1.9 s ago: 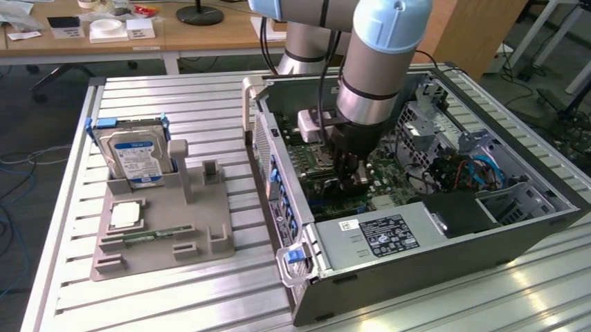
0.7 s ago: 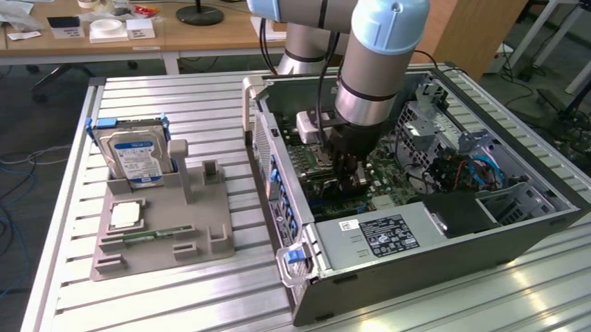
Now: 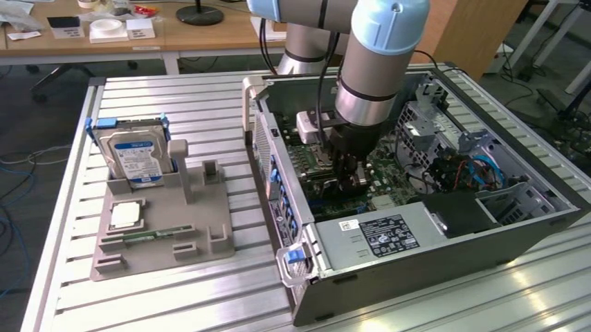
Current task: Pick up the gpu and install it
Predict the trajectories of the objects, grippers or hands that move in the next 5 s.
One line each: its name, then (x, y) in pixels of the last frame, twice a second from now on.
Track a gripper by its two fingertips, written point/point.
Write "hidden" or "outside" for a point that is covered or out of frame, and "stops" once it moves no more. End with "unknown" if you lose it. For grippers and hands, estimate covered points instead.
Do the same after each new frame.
gripper: (335, 186)/(338, 193) (335, 186)/(338, 193) (334, 181)/(340, 197) (333, 177)/(342, 200) (333, 173)/(344, 199) (334, 168)/(345, 194) (336, 162)/(347, 188) (337, 157)/(349, 183) stops

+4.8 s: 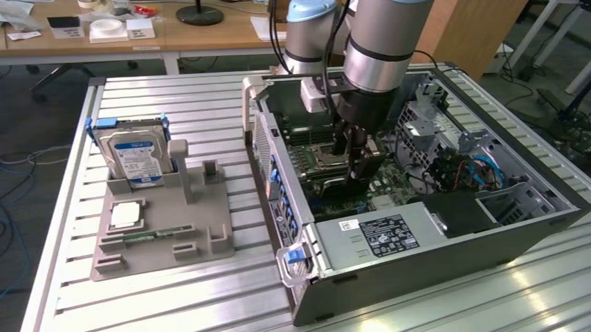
gripper: (338, 155)/(350, 181) (338, 154)/(350, 180) (339, 152)/(351, 178) (339, 151)/(351, 178) (339, 151)/(351, 178) (339, 151)/(351, 178) (340, 154)/(350, 176) (341, 159)/(348, 173) (344, 164)/(345, 167) stops

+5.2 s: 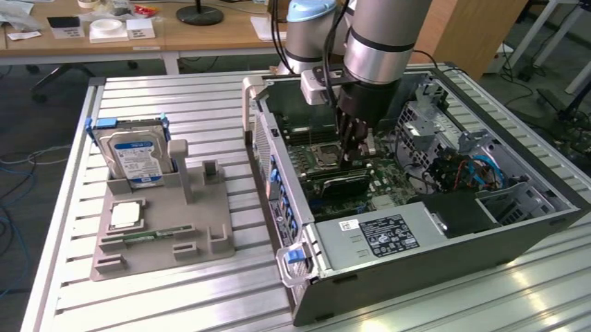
gripper: (344, 165)/(344, 165) (342, 164)/(342, 164) (340, 167)/(340, 167) (339, 168)/(339, 168) (339, 169)/(339, 170) (338, 172)/(338, 173) stops

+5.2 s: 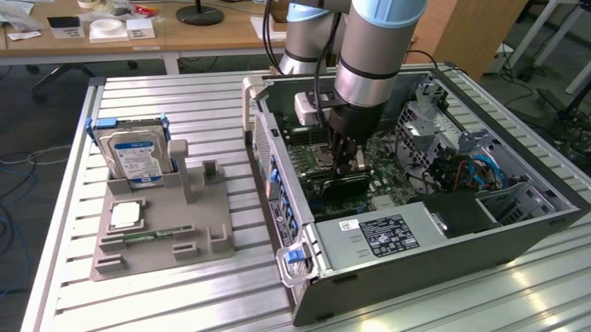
gripper: (337, 177)/(337, 177) (336, 177)/(337, 177) (336, 177)/(336, 177) (336, 178)/(336, 178) (336, 178)/(336, 178) (336, 178)/(336, 179) (336, 176)/(336, 177) (338, 172)/(338, 172) (339, 167)/(339, 168) (341, 162)/(341, 162) (343, 156)/(343, 157)

